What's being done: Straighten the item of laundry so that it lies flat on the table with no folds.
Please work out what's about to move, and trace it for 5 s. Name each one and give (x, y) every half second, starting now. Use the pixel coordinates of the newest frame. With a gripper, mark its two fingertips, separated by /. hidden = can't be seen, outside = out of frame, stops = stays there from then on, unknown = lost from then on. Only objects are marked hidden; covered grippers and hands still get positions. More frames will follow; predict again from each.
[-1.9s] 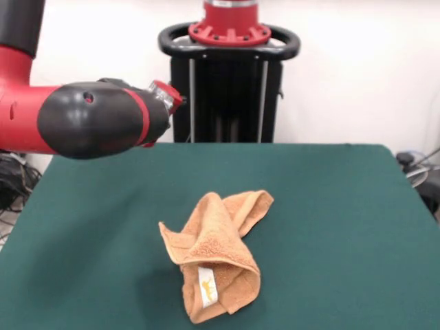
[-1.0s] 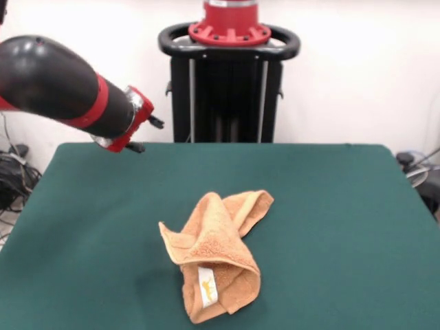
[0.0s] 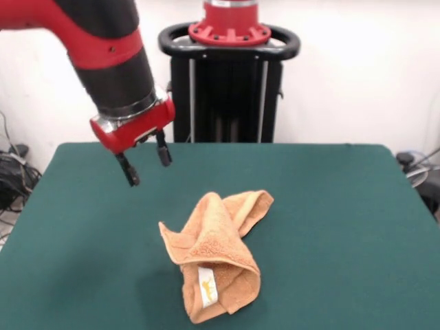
orange towel: (217, 253) (217, 253) (234, 249) (254, 247) (254, 257) (257, 263) stops
gripper: (171, 163)/(151, 177) (199, 167)/(178, 183) (235, 175)/(221, 193) (257, 186)/(245, 203) (253, 195)/(240, 213) (227, 227)/(207, 243) (193, 210)/(167, 219) (190, 190)/(162, 194) (194, 184)/(168, 188) (195, 196)/(170, 198) (213, 196)/(190, 198)

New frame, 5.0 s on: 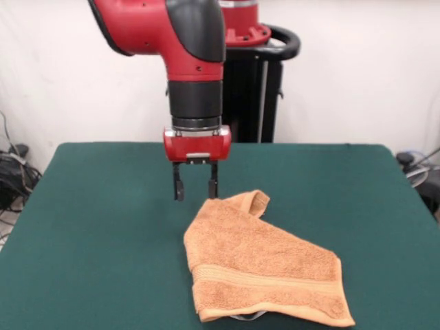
gripper: (217, 194)/(195, 196) (238, 174)/(216, 175) (247, 157)/(225, 154) (235, 159)/(214, 155) (219, 166)/(200, 162) (229, 165)/(211, 162) (249, 163)/(229, 161) (272, 161)/(252, 159) (298, 169)/(278, 168) (304, 181)/(285, 182) (276, 186)/(257, 188)

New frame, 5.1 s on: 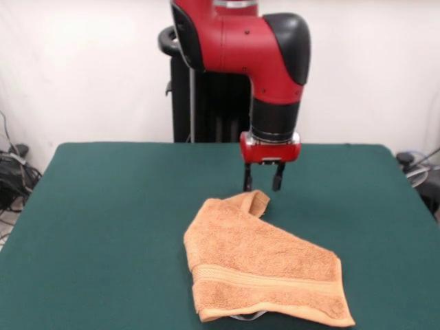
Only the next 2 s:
gripper: (275, 188)/(256, 189) (274, 191)/(255, 193) (273, 192)/(253, 194) (264, 187)/(244, 188) (216, 167)/(196, 169)

